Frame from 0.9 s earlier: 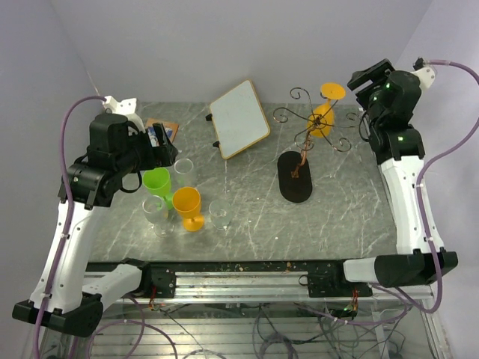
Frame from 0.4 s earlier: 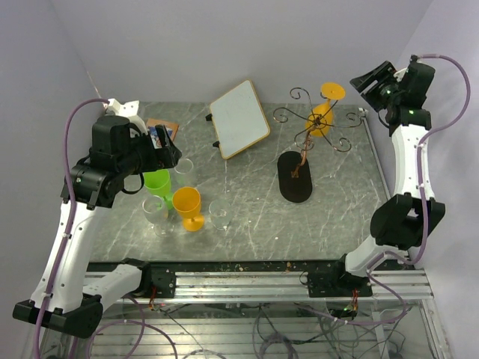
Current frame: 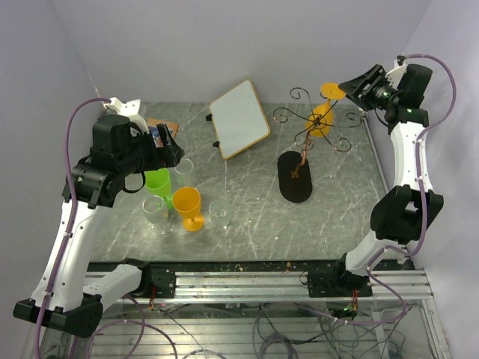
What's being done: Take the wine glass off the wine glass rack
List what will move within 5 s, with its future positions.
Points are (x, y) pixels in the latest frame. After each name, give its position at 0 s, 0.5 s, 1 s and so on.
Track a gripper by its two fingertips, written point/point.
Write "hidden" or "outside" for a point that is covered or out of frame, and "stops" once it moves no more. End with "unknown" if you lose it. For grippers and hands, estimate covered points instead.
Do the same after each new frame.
orange plastic wine glass: (324, 112) (324, 112) (326, 111) (328, 109) (332, 106) (328, 112) (316, 105) (305, 89) (285, 70) (263, 88) (239, 113)
robot's left gripper: (157, 155)/(183, 151) (159, 155)/(184, 151) (161, 155)/(186, 151) (162, 155)/(187, 152) (162, 153)/(187, 150) (162, 153)/(186, 150) (161, 153)/(186, 150) (160, 153)/(185, 150) (168, 148)/(191, 145) (188, 137)/(201, 136) (204, 129)/(201, 128)
robot's right gripper: (340, 86)/(346, 94) (338, 89)/(342, 94) (337, 88)/(339, 90) (338, 87)/(338, 88) (344, 85)/(345, 86) (342, 92)/(342, 93) (330, 88)/(330, 89) (325, 71)/(325, 72) (308, 49)/(308, 50) (296, 75)/(295, 75) (281, 96)/(279, 97)

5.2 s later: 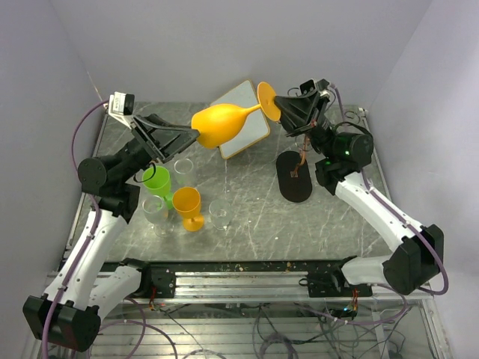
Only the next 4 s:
orange plastic wine glass: (231, 121) (225, 126) (223, 132) (217, 153) (213, 169) (211, 177) stops
robot's left gripper: (203, 129)/(197, 131) (201, 135)/(201, 135) (203, 139)/(203, 139) (207, 151)/(207, 151) (221, 168)/(221, 168) (221, 173)/(221, 173) (221, 177)/(223, 177) (211, 164)/(226, 168) (167, 130)/(194, 133)
robot's right gripper: (273, 98)/(272, 99) (273, 99)/(265, 104) (297, 101)/(294, 109) (343, 110)/(351, 118) (360, 115)/(377, 124) (355, 127)/(382, 133) (349, 133)/(377, 136) (350, 134)/(379, 137) (362, 136)/(392, 140)

